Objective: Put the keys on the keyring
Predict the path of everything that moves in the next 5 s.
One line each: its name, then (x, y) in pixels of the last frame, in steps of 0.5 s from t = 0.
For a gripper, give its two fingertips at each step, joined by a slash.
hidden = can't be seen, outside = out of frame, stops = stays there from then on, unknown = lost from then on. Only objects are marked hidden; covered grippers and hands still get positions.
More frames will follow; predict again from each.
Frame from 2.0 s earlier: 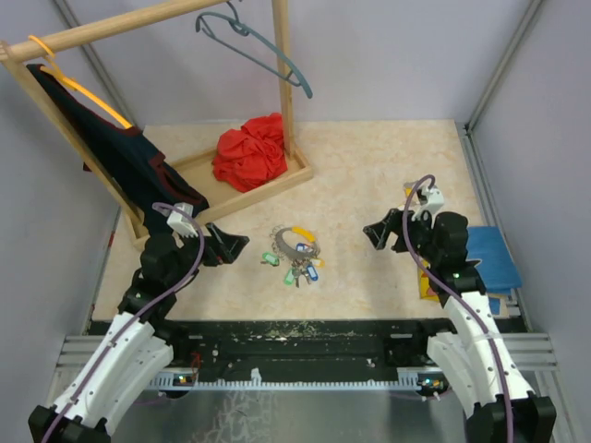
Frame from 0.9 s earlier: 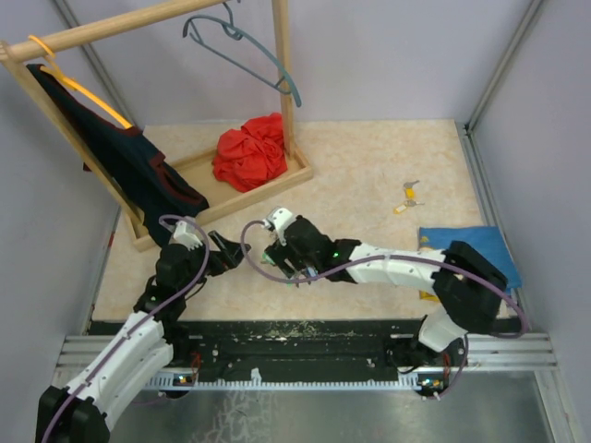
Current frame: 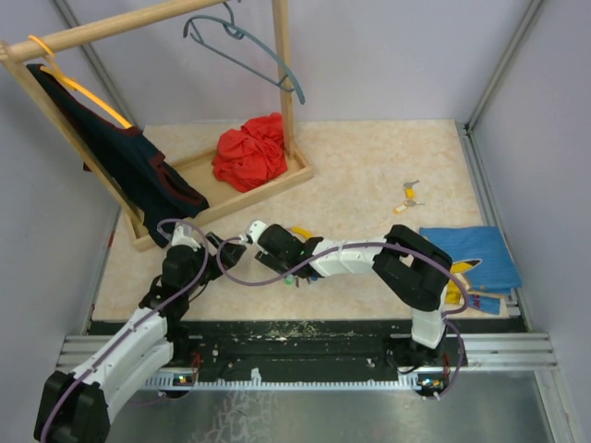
large keyring with tagged keys: (295, 251) (298, 248) (300, 249) (300, 253) (301, 259) (297, 259) (296, 257) (293, 251) (290, 247) (293, 239) (291, 237)
robot's left gripper: (225, 259)/(243, 246) (230, 262)/(247, 249) (232, 259)/(248, 247) (239, 254)/(255, 241) (249, 247)/(263, 235) (268, 243)/(276, 236) (275, 241)/(277, 239) (276, 239)/(276, 239) (273, 241)/(273, 241) (275, 233)/(275, 233) (273, 234)/(273, 234)
robot's right gripper: (280, 262)/(288, 249) (289, 254)/(298, 241) (290, 253)/(301, 241) (295, 261)/(300, 255) (294, 267)/(297, 260) (290, 267)/(291, 259) (288, 263)/(289, 255) (287, 259)/(290, 245) (289, 247)/(300, 228) (283, 255)/(290, 249) (286, 254)/(290, 252)

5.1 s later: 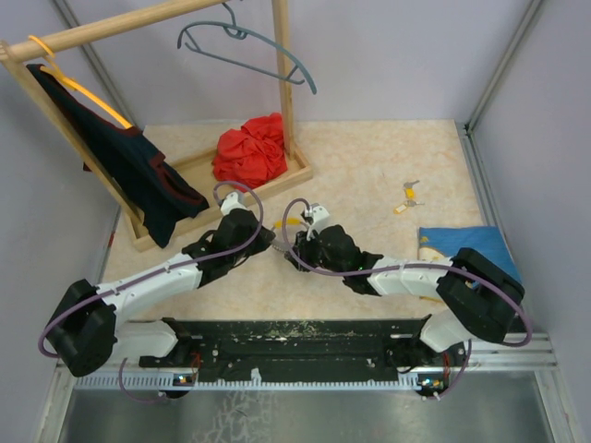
robot's left gripper: (273, 234)/(273, 234) (272, 233)/(272, 233) (268, 234)/(268, 234) (268, 235)/(268, 235) (268, 236)/(268, 236) (263, 243)/(272, 235) (255, 251)/(275, 252) (277, 246)/(288, 259) (294, 251)/(296, 259) (300, 256)/(300, 257) (300, 258)/(300, 260)
robot's right gripper: (285, 254)/(289, 252) (283, 252)/(287, 250) (282, 249)/(287, 247) (281, 246)/(286, 243) (282, 247)/(282, 247) (289, 250)/(289, 250) (299, 253)/(299, 253) (306, 252)/(306, 252) (302, 255)/(303, 255) stops

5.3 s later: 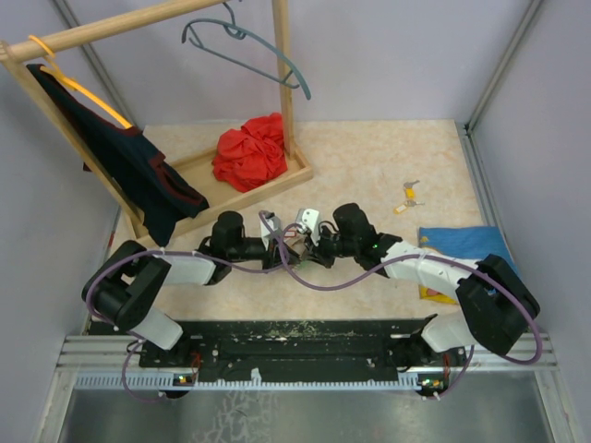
robot's left gripper: (300, 258)/(301, 261) (295, 257)/(295, 257) (289, 256)/(289, 256) (290, 257)/(290, 257) (291, 258)/(291, 258) (291, 259)/(291, 259) (287, 252)/(290, 261) (290, 249)/(292, 257) (284, 240)/(287, 247) (288, 243)/(290, 249) (291, 241)/(292, 246)
robot's right gripper: (302, 255)/(302, 255) (300, 247)/(307, 235) (300, 250)/(310, 232) (299, 263)/(301, 251) (295, 260)/(295, 256) (293, 258)/(293, 256) (298, 250)/(298, 250) (297, 245)/(297, 244) (296, 242)/(296, 242) stops

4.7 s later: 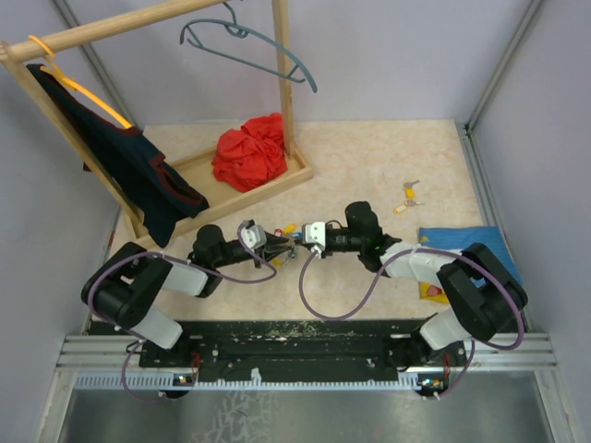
robot's right gripper: (295, 242)/(295, 241) (295, 241)/(295, 240) (294, 241)/(294, 240) (296, 245)/(297, 239) (301, 249)/(302, 239) (296, 250)/(296, 249) (300, 265)/(300, 254) (298, 246)/(298, 240) (293, 246)/(294, 240) (291, 245)/(291, 242) (291, 241)/(291, 240)

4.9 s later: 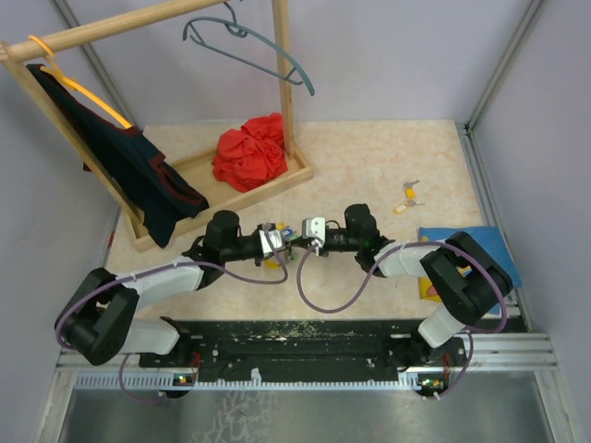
robot's left gripper: (290, 245)/(290, 247) (277, 239)/(280, 246) (280, 243)/(282, 250) (284, 243)/(285, 247) (287, 246)/(287, 249) (287, 248)/(287, 248) (285, 245)/(285, 245) (287, 246)/(287, 246) (285, 241)/(285, 241) stops
robot's right gripper: (290, 243)/(290, 242) (290, 243)/(290, 242) (289, 242)/(289, 241) (289, 244)/(289, 243) (289, 245)/(289, 245) (289, 246)/(289, 244) (296, 233)/(299, 224) (323, 199)/(344, 190) (380, 197)/(400, 197) (396, 199)/(409, 200) (404, 203)/(405, 203)

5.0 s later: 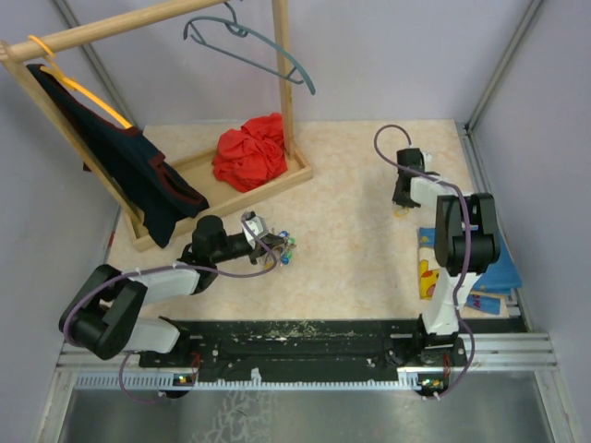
key with yellow tag: (407, 209) (404, 219) (404, 220) (387, 216) (377, 214) (379, 212) (379, 211) (379, 211) (380, 211) (378, 214) (375, 219)
robot's right gripper: (404, 205)/(405, 205) (391, 206)/(392, 206) (395, 215)/(409, 218) (385, 219)/(400, 222) (365, 208)/(380, 208) (376, 205)/(392, 205) (372, 214)/(389, 215) (365, 219)/(383, 220) (372, 206)/(392, 207) (371, 214)/(388, 216) (370, 224)/(383, 224)

